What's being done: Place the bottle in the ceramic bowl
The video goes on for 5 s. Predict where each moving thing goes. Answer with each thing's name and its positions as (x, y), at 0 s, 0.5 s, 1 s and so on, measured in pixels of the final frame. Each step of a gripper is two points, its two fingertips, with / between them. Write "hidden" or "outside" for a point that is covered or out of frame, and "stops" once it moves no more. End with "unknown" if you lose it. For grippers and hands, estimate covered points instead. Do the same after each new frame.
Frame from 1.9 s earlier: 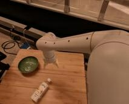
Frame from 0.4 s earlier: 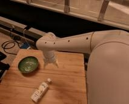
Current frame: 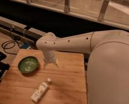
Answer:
robot's right gripper: (46, 68)/(58, 67) (42, 66)/(55, 64) (32, 65)/(45, 63) (32, 66)/(43, 63) (32, 66)/(44, 64) (37, 70)/(49, 69) (41, 77)/(52, 76) (41, 79)/(53, 78) (41, 81)/(53, 80) (43, 85)/(54, 84) (45, 85)/(52, 85)

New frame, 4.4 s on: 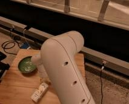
white labeled plastic bottle: (40, 91) (41, 92) (43, 93) (44, 94) (44, 89) (43, 84) (43, 81) (43, 81) (43, 80) (41, 75) (36, 67)
robot's right gripper: (42, 84)/(54, 83) (45, 85)/(53, 85) (48, 84)/(49, 84) (48, 84)/(49, 84) (47, 79)/(48, 79) (44, 71)/(45, 71) (40, 68)/(41, 68) (40, 69)/(41, 69) (41, 69)/(42, 69) (37, 64)/(38, 64) (32, 58)/(32, 57)

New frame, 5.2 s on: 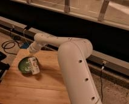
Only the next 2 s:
white labeled plastic bottle: (34, 65) (33, 62) (31, 60) (30, 58) (30, 58)
robot's right gripper: (29, 56)/(30, 56) (29, 55)/(30, 55) (27, 52)/(28, 52) (24, 49)/(25, 49) (20, 50)/(29, 48)

